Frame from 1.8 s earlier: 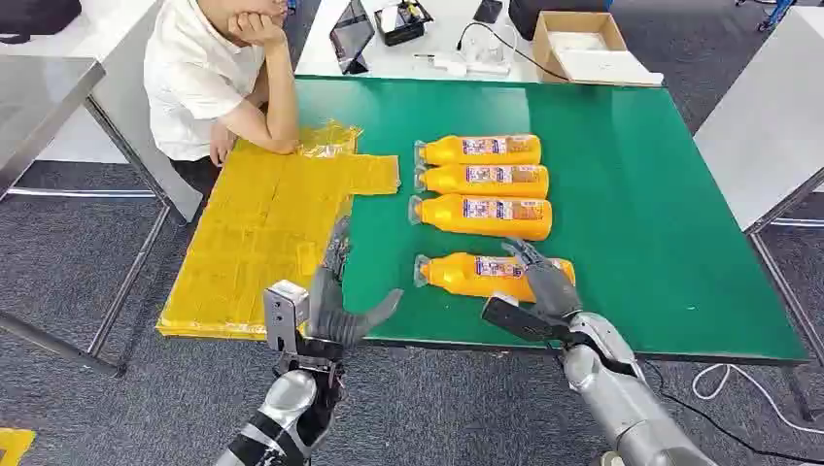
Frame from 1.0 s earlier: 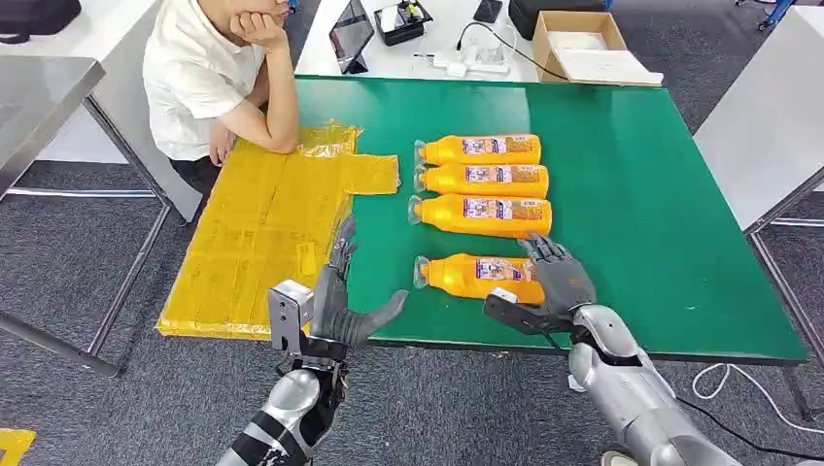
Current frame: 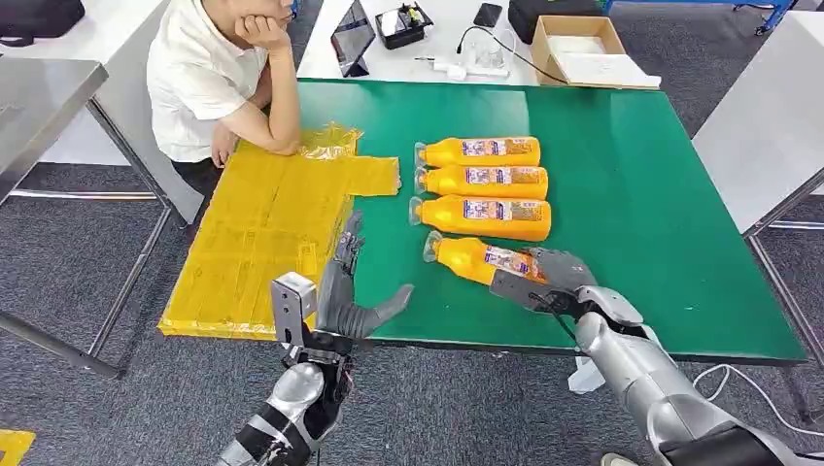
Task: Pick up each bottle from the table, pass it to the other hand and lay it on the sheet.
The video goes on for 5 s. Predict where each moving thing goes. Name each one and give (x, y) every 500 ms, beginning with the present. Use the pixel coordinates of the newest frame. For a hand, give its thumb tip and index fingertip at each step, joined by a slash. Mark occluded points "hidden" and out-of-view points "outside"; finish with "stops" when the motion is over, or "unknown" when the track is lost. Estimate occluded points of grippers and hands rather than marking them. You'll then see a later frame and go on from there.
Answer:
orange detergent bottle: (497, 264) (474, 251) (422, 266) (391, 293) (342, 272) (294, 251) (245, 229) (266, 244) (274, 251) (280, 256) (285, 260)
orange detergent bottle: (483, 215) (483, 215) (483, 215) (483, 215) (483, 215) (483, 215) (483, 215) (483, 215) (485, 223) (488, 232) (491, 241)
left robot hand: (412, 286)/(359, 212) (393, 291)/(357, 256) (416, 304)/(384, 261) (417, 293)/(388, 238) (374, 272)/(345, 221) (331, 250)/(303, 203) (288, 228)/(261, 185) (304, 258)/(291, 206) (304, 261)/(283, 204) (298, 258)/(266, 197) (293, 254)/(248, 189)
right robot hand: (511, 295)/(527, 251) (489, 296)/(507, 248) (440, 314)/(453, 257) (408, 341)/(422, 286) (404, 344)/(429, 262) (400, 346)/(435, 239) (395, 349)/(442, 215) (386, 342)/(439, 213) (422, 339)/(475, 217) (469, 336)/(521, 222) (517, 333)/(566, 228)
seated person's right hand: (279, 23)/(266, 15) (276, 22)/(261, 15) (276, 19)/(261, 13) (276, 19)/(261, 13) (275, 19)/(261, 13) (274, 19)/(260, 13) (273, 19)/(259, 13) (271, 20)/(256, 14) (317, 77)/(303, 76) (375, 148)/(362, 153) (434, 219)/(422, 230)
bystander's hand: outside outside outside outside outside outside (724, 175)/(704, 173) (760, 183)/(743, 180) outside outside outside

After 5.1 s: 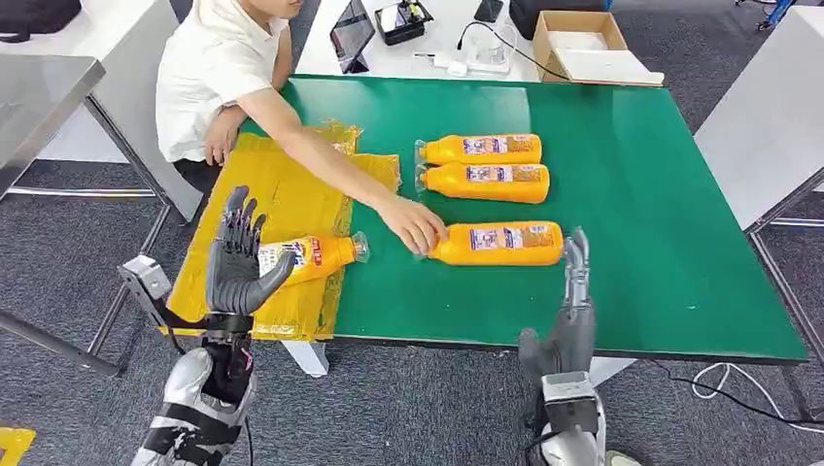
orange detergent bottle: (286, 261) (279, 252) (278, 227) (306, 139) (310, 134) (312, 131) stops
orange detergent bottle: (492, 243) (494, 264) (496, 281) (496, 281) (496, 280) (496, 278) (497, 268) (482, 273) (433, 279) (384, 286) (335, 292)
left robot hand: (292, 254)/(245, 188) (339, 302)/(296, 220) (378, 340)/(338, 245) (384, 333)/(344, 238) (388, 328)/(346, 233) (390, 323)/(348, 228) (400, 317)/(362, 221) (398, 315)/(362, 219) (390, 316)/(352, 226) (382, 316)/(343, 233) (373, 317)/(333, 239)
right robot hand: (527, 332)/(575, 229) (537, 329)/(580, 243) (543, 327)/(579, 255) (528, 328)/(559, 260) (518, 313)/(546, 250) (512, 303)/(537, 243) (519, 296)/(542, 251) (515, 304)/(530, 254) (466, 318)/(482, 263) (418, 331)/(433, 272) (369, 345)/(384, 281)
seated person's right hand: (445, 233)/(434, 246) (377, 237)/(369, 252) (328, 223)/(320, 239) (357, 133)/(339, 149) (312, 59)/(318, 63) (257, 15)/(274, 10) (249, 35)/(228, 27) (245, 37)/(224, 31) (248, 35)/(227, 29) (251, 33)/(229, 27) (254, 31)/(232, 24)

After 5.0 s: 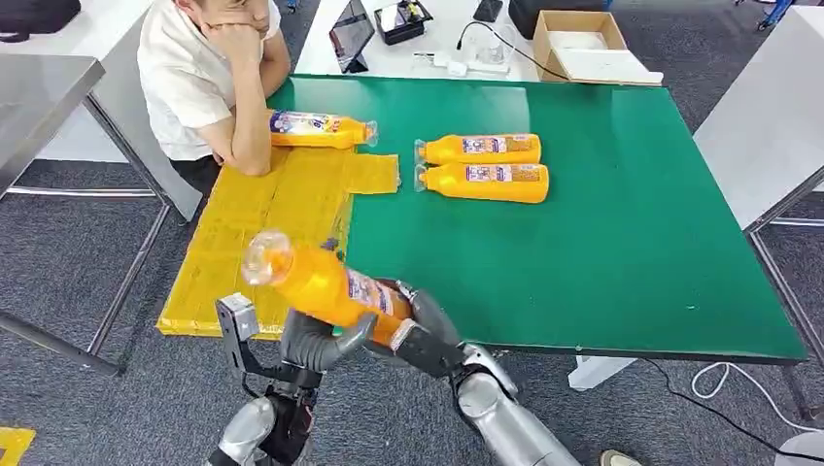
orange detergent bottle: (335, 292) (324, 295) (312, 297) (281, 283) (270, 263) (260, 242) (282, 250) (313, 264) (313, 264) (313, 264) (306, 260)
orange detergent bottle: (484, 182) (484, 182) (484, 182) (484, 182) (484, 182) (484, 182) (484, 182) (484, 182) (484, 182) (484, 182) (486, 215)
left robot hand: (373, 317)/(333, 239) (371, 310)/(339, 238) (353, 309)/(322, 264) (324, 295)/(300, 254) (305, 276)/(280, 233) (286, 257)/(259, 211) (299, 271)/(286, 220) (321, 292)/(324, 236) (337, 293)/(340, 221) (344, 266)/(321, 203) (350, 292)/(317, 219)
right robot hand: (369, 345)/(384, 281) (360, 351)/(375, 286) (359, 353)/(363, 283) (362, 385)/(375, 290) (385, 381)/(386, 286) (407, 378)/(398, 281) (406, 372)/(391, 281) (399, 366)/(380, 281) (404, 360)/(388, 279) (411, 360)/(402, 278) (446, 346)/(456, 269)
seated person's right hand: (254, 31)/(232, 24) (252, 31)/(230, 24) (251, 31)/(229, 24) (251, 31)/(229, 24) (251, 31)/(229, 24) (251, 31)/(229, 24) (252, 31)/(230, 24) (254, 31)/(232, 24) (256, 30)/(234, 22) (382, 131)/(395, 116) (375, 175)/(375, 171)
bystander's hand: outside outside outside outside outside (770, 211)/(748, 210) (792, 218)/(774, 215) (820, 227)/(807, 221) outside outside outside

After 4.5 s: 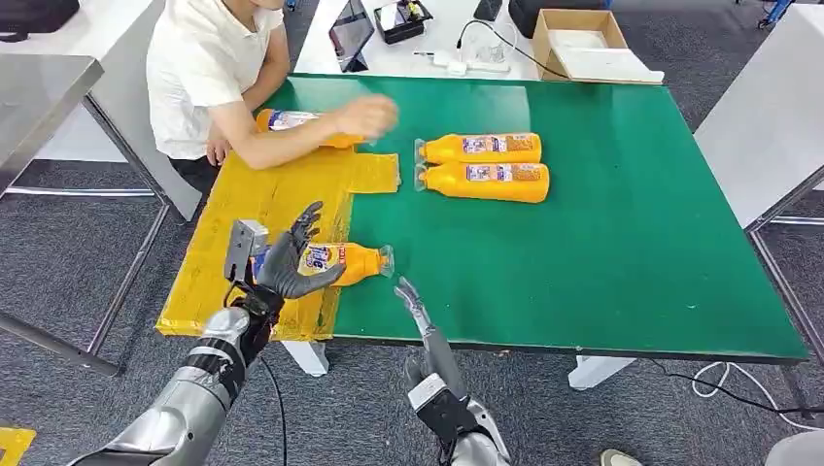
orange detergent bottle: (313, 264) (306, 260) (299, 257) (297, 221) (305, 163) stops
orange detergent bottle: (484, 182) (486, 215) (488, 249) (490, 275) (491, 274) (491, 274) (491, 274) (492, 274) (493, 270) (500, 260) (501, 258)
left robot hand: (344, 266)/(321, 203) (350, 292)/(317, 219) (356, 318)/(314, 236) (363, 337)/(315, 247) (383, 336)/(340, 242) (389, 336)/(347, 239) (389, 337)/(348, 240) stops
right robot hand: (411, 360)/(402, 278) (446, 346)/(456, 269) (481, 331)/(511, 261) (511, 322)/(550, 257) (495, 327)/(527, 256) (488, 322)/(515, 252) (489, 314)/(517, 247) (490, 306)/(522, 242) (494, 298)/(527, 240) (507, 291)/(539, 250) (507, 290)/(539, 250)
seated person's right hand: (382, 131)/(395, 116) (375, 175)/(375, 171) (367, 220)/(355, 227) (360, 224)/(340, 239) (341, 137)/(348, 130) (242, 39)/(259, 38) (222, 28)/(226, 26) (227, 40)/(213, 34) (230, 48)/(207, 39) stops

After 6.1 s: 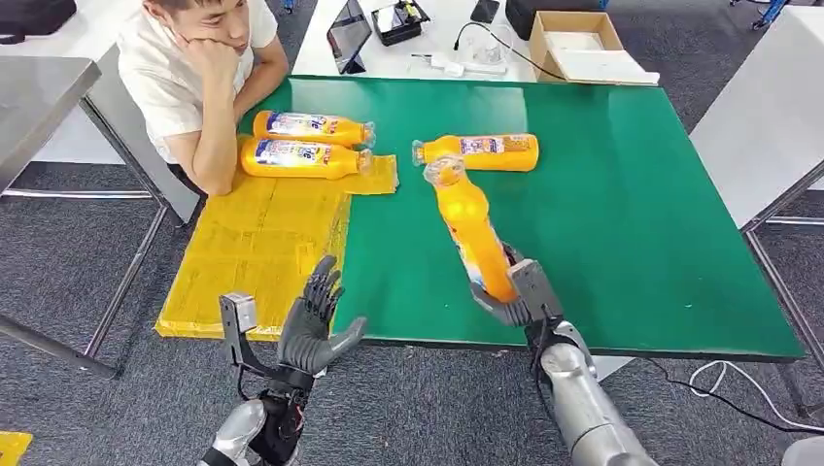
orange detergent bottle: (474, 233) (413, 245) (359, 274) (365, 273) (368, 270) (372, 268) (369, 272) (347, 264) (327, 254) (304, 231) (294, 230)
left robot hand: (364, 319)/(333, 256) (379, 319)/(345, 259) (388, 310)/(350, 268) (376, 299)/(336, 262) (376, 290)/(334, 256) (382, 290)/(338, 254) (381, 293)/(336, 255) (360, 279)/(311, 241) (343, 270)/(290, 231) (319, 253)/(289, 201) (313, 253)/(295, 198)
right robot hand: (471, 286)/(502, 243) (421, 301)/(445, 251) (380, 335)/(397, 277) (376, 335)/(401, 278) (373, 336)/(405, 282) (372, 336)/(409, 287) (374, 336)/(403, 282) (380, 344)/(386, 269) (376, 346)/(388, 264) (375, 339)/(387, 255) (363, 345)/(370, 259)
seated person's right hand: (229, 48)/(206, 39) (229, 48)/(206, 39) (229, 48)/(206, 39) (228, 48)/(205, 39) (228, 48)/(205, 39) (228, 48)/(205, 39) (228, 48)/(205, 39) (228, 48)/(205, 39) (232, 44)/(208, 34) (253, 39)/(262, 43) (299, 67)/(315, 70)

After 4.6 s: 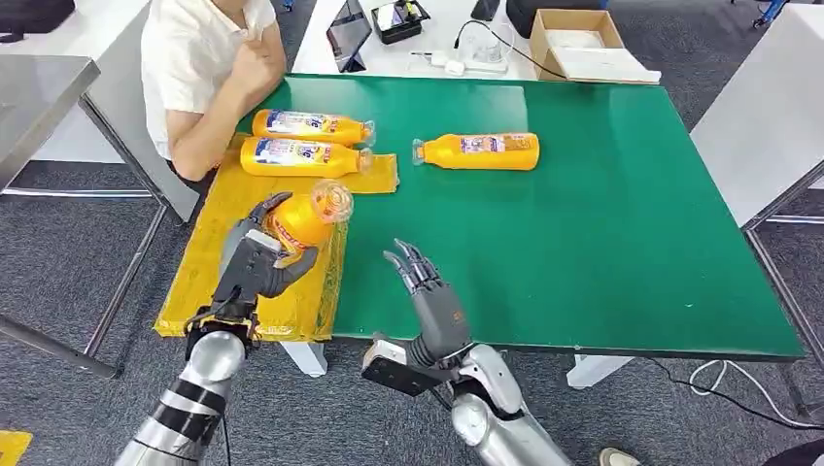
orange detergent bottle: (299, 225) (292, 231) (286, 237) (283, 243) (282, 248) (282, 248) (282, 248) (286, 235) (295, 202) (299, 189) (299, 188)
orange detergent bottle: (479, 151) (479, 151) (479, 151) (479, 151) (479, 151) (478, 188) (477, 260) (475, 283) stops
left robot hand: (314, 250)/(290, 194) (313, 254)/(297, 199) (311, 258)/(304, 204) (311, 266)/(309, 207) (313, 275)/(312, 210) (314, 282)/(295, 204) (290, 321)/(259, 226) (285, 339)/(247, 242) (293, 345)/(252, 250) (306, 346)/(267, 253) (324, 344)/(288, 252)
right robot hand: (375, 337)/(386, 252) (360, 347)/(365, 260) (345, 357)/(344, 268) (337, 363)/(335, 274) (334, 366)/(332, 279) (345, 371)/(356, 275) (397, 349)/(451, 247) (473, 307)/(560, 226) (521, 297)/(602, 233) (534, 295)/(600, 237) (526, 301)/(569, 241)
seated person's right hand: (257, 39)/(276, 45) (309, 75)/(325, 76) (360, 111)/(374, 107) (404, 129)/(407, 131) (442, 136)/(430, 149) (445, 172)/(428, 189) (434, 238)/(416, 255) (404, 237)/(391, 255) (354, 191)/(344, 219) (305, 137)/(293, 159) (257, 79)/(239, 82)

